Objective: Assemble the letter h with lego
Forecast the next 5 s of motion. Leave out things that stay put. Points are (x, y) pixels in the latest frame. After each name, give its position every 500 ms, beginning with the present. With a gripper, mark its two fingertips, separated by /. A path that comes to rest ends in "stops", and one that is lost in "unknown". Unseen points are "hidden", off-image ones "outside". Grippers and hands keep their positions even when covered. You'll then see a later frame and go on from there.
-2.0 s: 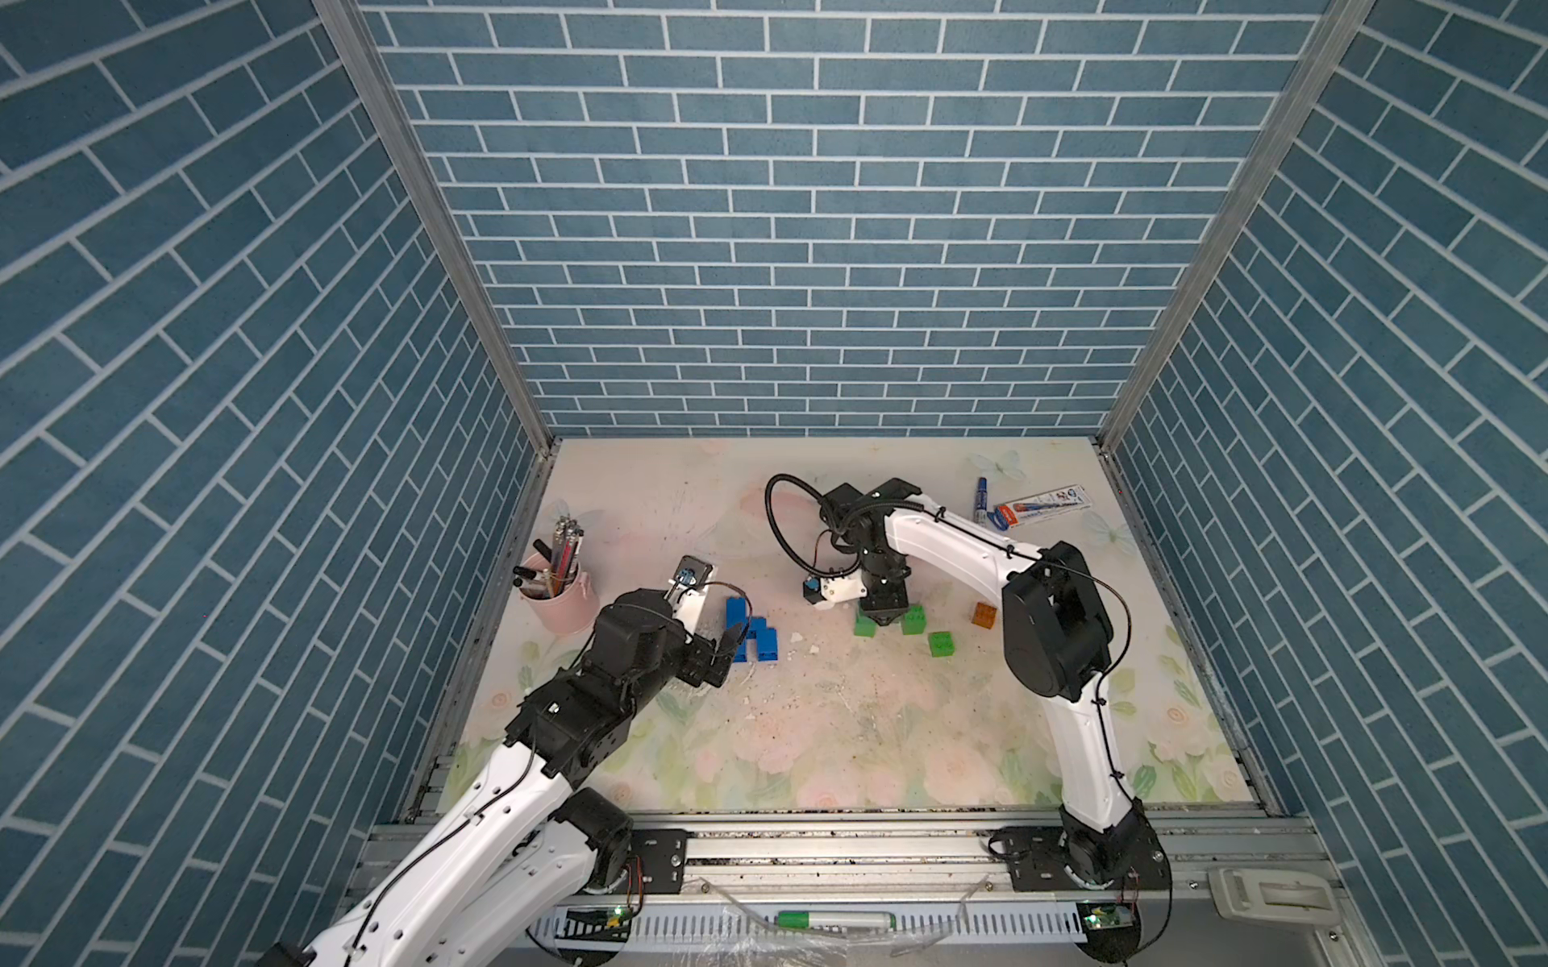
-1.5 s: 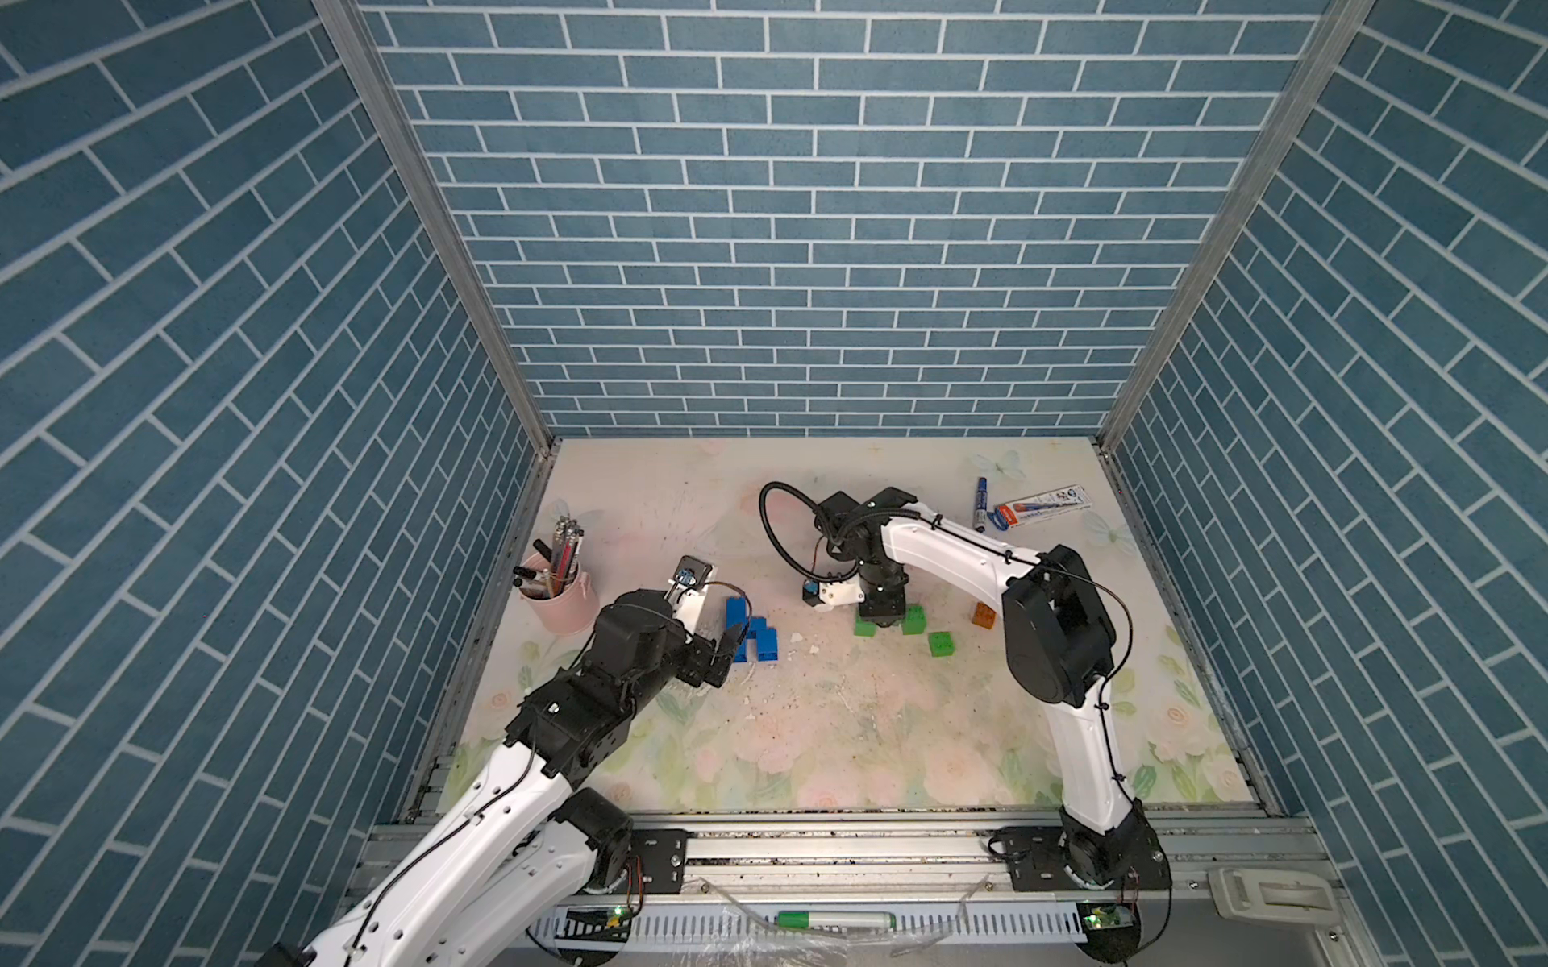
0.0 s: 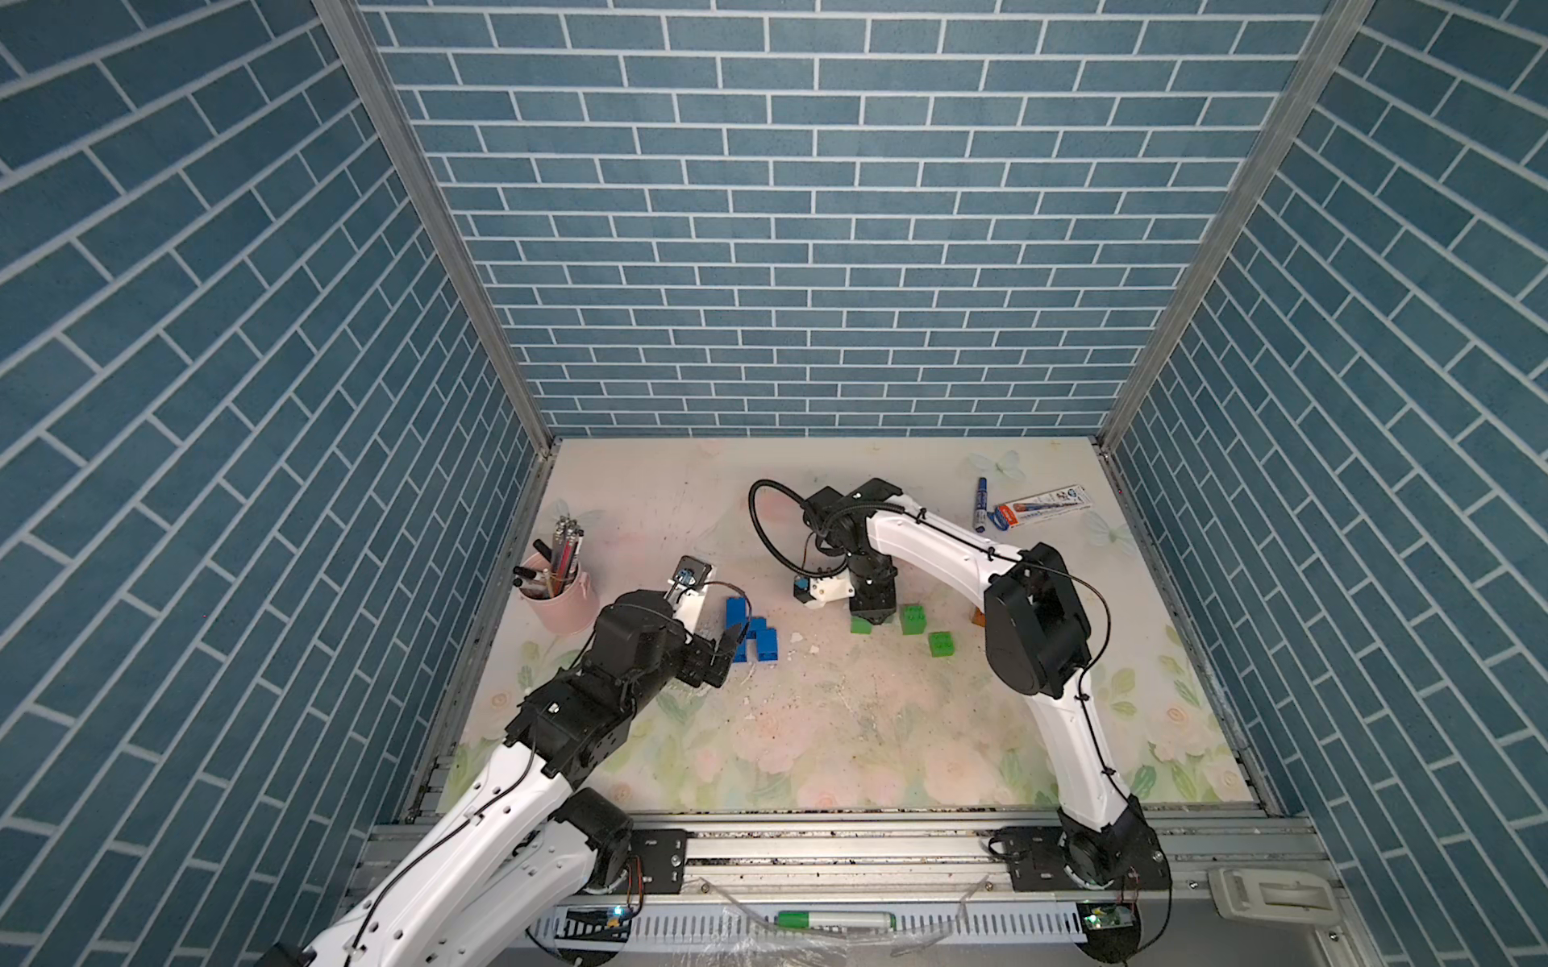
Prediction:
long dark green lego brick: hidden (866, 578) (870, 601) hidden hidden hidden (902, 716) hidden hidden hidden hidden
robot's left gripper: (678, 596)/(739, 627) (676, 597)/(737, 623) (724, 601)/(776, 642) (720, 599)/(775, 645) (720, 600)/(776, 645) (736, 614)/(786, 666) (838, 683)/(831, 760) (898, 690)/(871, 737) (916, 707)/(887, 744) (910, 709)/(883, 742) (905, 704)/(885, 727)
robot's right gripper: (876, 622)/(875, 604) (870, 591)/(871, 571) (862, 621)/(869, 602) (902, 700)/(915, 685) (898, 731)/(912, 715) (884, 730)/(925, 685) (939, 674)/(993, 642) (955, 684)/(1006, 653) stops

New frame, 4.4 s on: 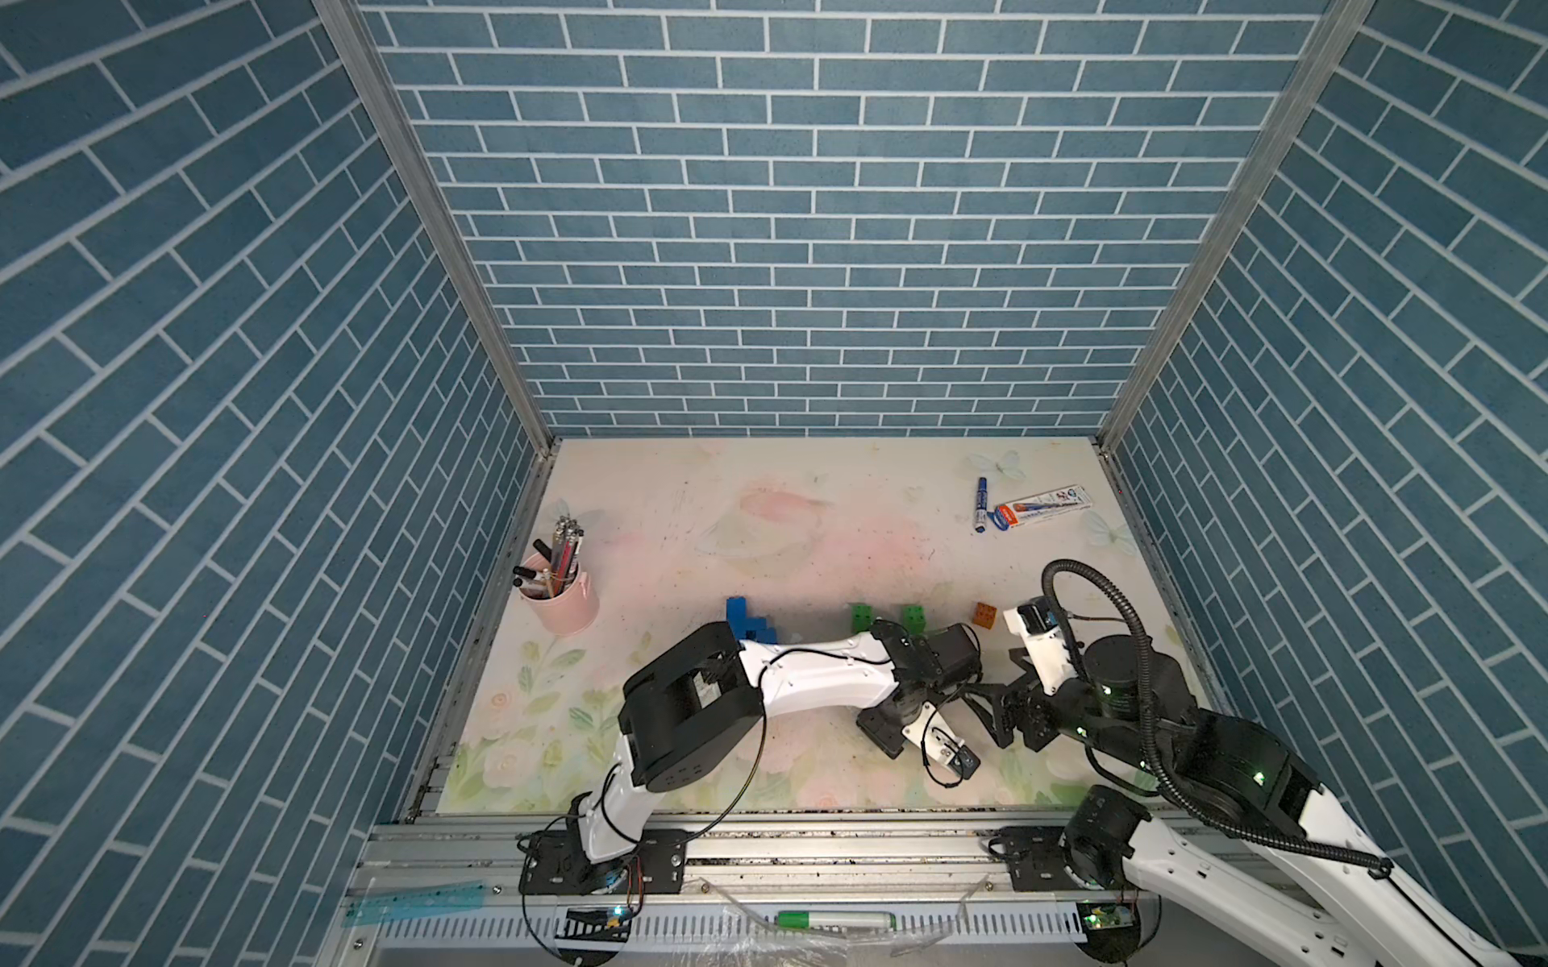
robot's left gripper: (917, 709)/(889, 742) (906, 703)/(883, 729) (902, 704)/(889, 721) (899, 630)/(894, 652) (866, 600)/(866, 620) stops

